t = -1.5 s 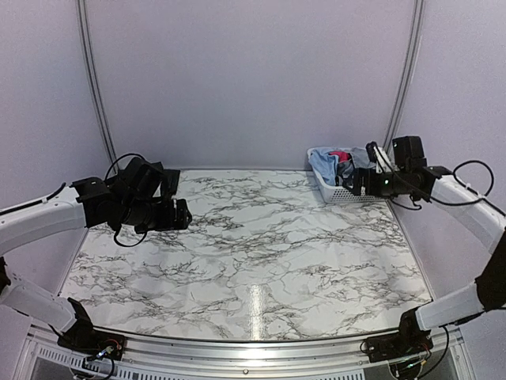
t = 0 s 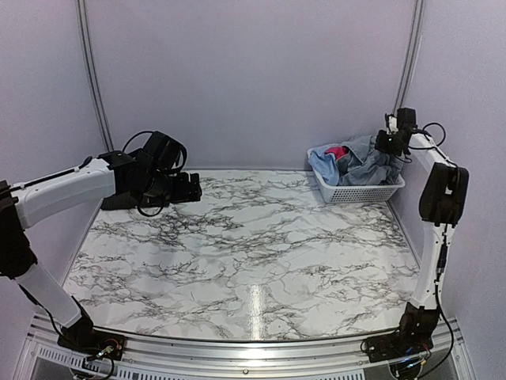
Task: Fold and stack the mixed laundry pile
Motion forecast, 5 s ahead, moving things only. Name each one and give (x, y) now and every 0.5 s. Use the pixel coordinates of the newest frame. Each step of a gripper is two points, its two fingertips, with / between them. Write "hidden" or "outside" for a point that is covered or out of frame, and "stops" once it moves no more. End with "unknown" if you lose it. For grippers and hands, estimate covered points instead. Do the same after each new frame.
blue denim skirt: (369, 162) (372, 153) (374, 145) (378, 128) (373, 123) (348, 161) (348, 161) (350, 160) (354, 156) (355, 160) (353, 169)
pink garment: (340, 158) (343, 162) (344, 164) (353, 161) (367, 156) hidden hidden hidden (342, 173) hidden hidden
light blue garment: (327, 164) (330, 166) (331, 168) (334, 168) (342, 169) (353, 172) (353, 172) (353, 172) (353, 172) hidden hidden
robot's right gripper: (378, 145)/(378, 145) (386, 117)/(386, 117) (381, 119)/(381, 119) (394, 90)/(394, 90) (393, 83)/(393, 83) (356, 140)/(365, 144) (359, 133)/(372, 138) (361, 148)/(362, 148) (364, 140)/(364, 140) (392, 67)/(392, 67) (381, 143)/(394, 151)

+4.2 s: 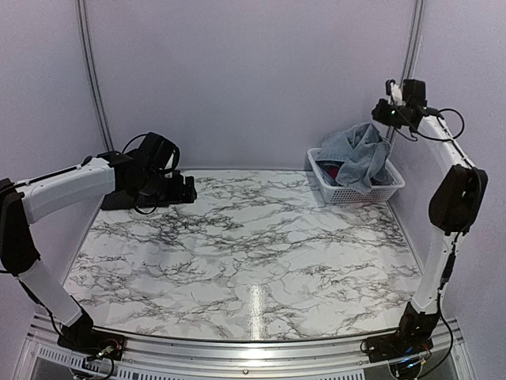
blue denim skirt: (357, 154) (354, 166) (353, 169) (353, 169) (353, 169) (357, 165) (379, 135) (374, 119) (296, 209) (243, 270) (243, 270)
pink garment: (342, 173) hidden hidden hidden hidden hidden (351, 173) (352, 167) stops
robot's left gripper: (166, 199)/(196, 196) (164, 198)/(194, 195) (164, 199)/(194, 196) (163, 199)/(193, 196) (163, 199)/(193, 196) (163, 199)/(193, 196) (163, 199)/(193, 195) (159, 196)/(189, 191) (136, 179)/(165, 170) (138, 201)/(165, 193) (169, 263)/(193, 258)
robot's right gripper: (372, 113)/(372, 113) (383, 82)/(392, 88) (387, 159)/(400, 166) (380, 161)/(391, 166) (376, 161)/(386, 165) (383, 159)/(383, 159) (405, 57)/(406, 57) (368, 24)/(368, 24) (334, 35)/(335, 42) (325, 165)/(340, 178) (291, 192)/(302, 194)

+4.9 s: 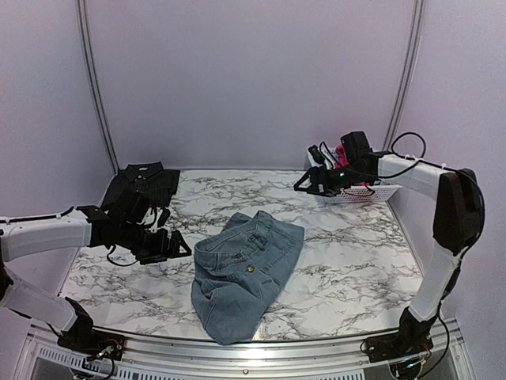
blue denim skirt: (243, 270) (243, 270) (242, 270) (240, 271) (230, 231) (241, 166) (249, 208) (253, 275) (253, 275) (250, 270) (246, 267)
robot's left gripper: (167, 258)/(191, 253) (190, 275)/(217, 272) (193, 263)/(212, 258) (193, 253)/(194, 253) (181, 203)/(182, 203) (155, 119)/(155, 119) (166, 100)/(170, 98) (151, 181)/(181, 176) (189, 261)/(210, 260) (192, 262)/(208, 261) (189, 247)/(204, 245)
robot's right gripper: (294, 188)/(306, 191) (270, 202)/(279, 201) (264, 214)/(272, 213) (264, 219)/(266, 219) (278, 163)/(278, 163) (308, 92)/(308, 92) (312, 91)/(317, 92) (310, 179)/(327, 181) (289, 243)/(301, 243) (323, 245)/(338, 249) (313, 274)/(324, 284)

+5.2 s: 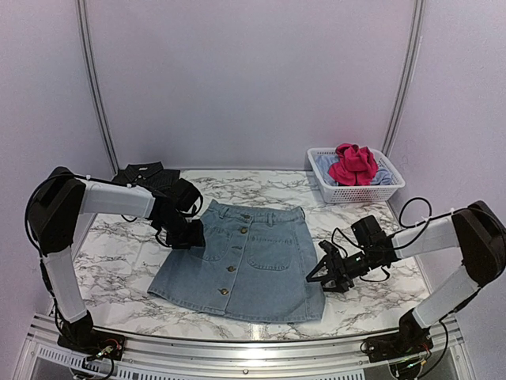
blue denim skirt: (244, 266) (244, 266) (244, 266) (248, 262) (252, 257) (254, 255) (247, 256) (234, 259) stops
robot's left gripper: (189, 247)/(204, 245) (189, 247)/(205, 245) (183, 232)/(205, 230) (180, 271)/(197, 270) (213, 220)/(232, 220) (212, 237)/(234, 242) (199, 237)/(218, 239) (188, 232)/(210, 233) (172, 300)/(187, 295) (159, 283)/(174, 274) (143, 309)/(157, 299)
robot's right gripper: (307, 279)/(317, 289) (332, 237)/(328, 251) (303, 231)/(312, 237) (293, 257)/(301, 258) (258, 302)/(267, 302) (292, 236)/(301, 238) (284, 278)/(293, 277) (270, 274)/(279, 274) (299, 307)/(304, 310) (312, 286)/(318, 290) (317, 299)/(327, 304)

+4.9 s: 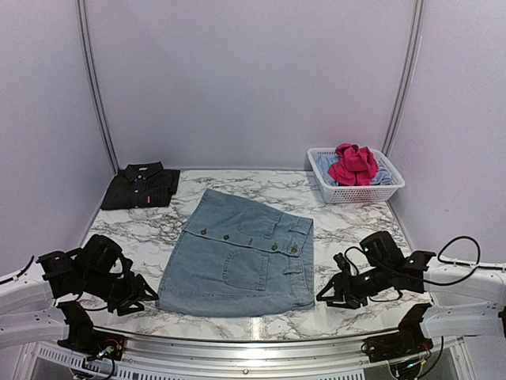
blue denim skirt: (236, 259) (236, 259) (237, 256) (242, 247) (245, 242) (246, 240) (240, 258) (238, 253) stops
robot's left gripper: (144, 307)/(158, 297) (150, 313)/(164, 303) (161, 305)/(162, 304) (165, 265)/(166, 265) (186, 216)/(187, 216) (193, 237)/(194, 237) (173, 243)/(173, 243) (182, 214)/(182, 214) (186, 216)/(191, 214) (183, 214)/(202, 209) (212, 226)/(221, 223)
robot's right gripper: (317, 298)/(327, 303) (308, 303)/(317, 307) (310, 299)/(311, 299) (316, 282)/(316, 282) (322, 241)/(322, 241) (312, 245)/(312, 245) (318, 255)/(318, 255) (316, 243)/(316, 243) (312, 231)/(318, 236) (297, 215)/(304, 219) (283, 231)/(287, 233)

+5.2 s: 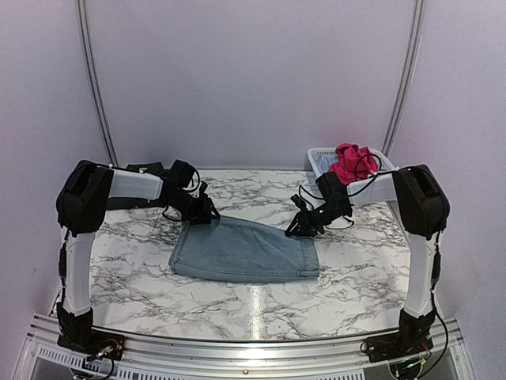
blue denim skirt: (240, 251) (232, 265) (232, 265) (232, 265) (232, 265) (230, 263) (226, 256) (227, 251) (235, 258) (244, 266) (243, 261)
robot's left gripper: (210, 222)/(219, 218) (192, 212)/(208, 208) (185, 214)/(204, 212) (194, 204)/(213, 208) (194, 206)/(208, 211) (202, 214)/(203, 214) (195, 201)/(196, 201) (186, 204)/(199, 205) (179, 224)/(203, 227) (200, 231)/(225, 235) (186, 180)/(212, 186)
robot's right gripper: (286, 234)/(290, 236) (289, 265)/(294, 267) (292, 267)/(300, 268) (292, 273)/(296, 273) (293, 270)/(293, 270) (292, 268)/(292, 268) (293, 253)/(293, 253) (290, 255)/(290, 255) (295, 276)/(295, 276) (284, 303)/(286, 304) (270, 250)/(276, 252)

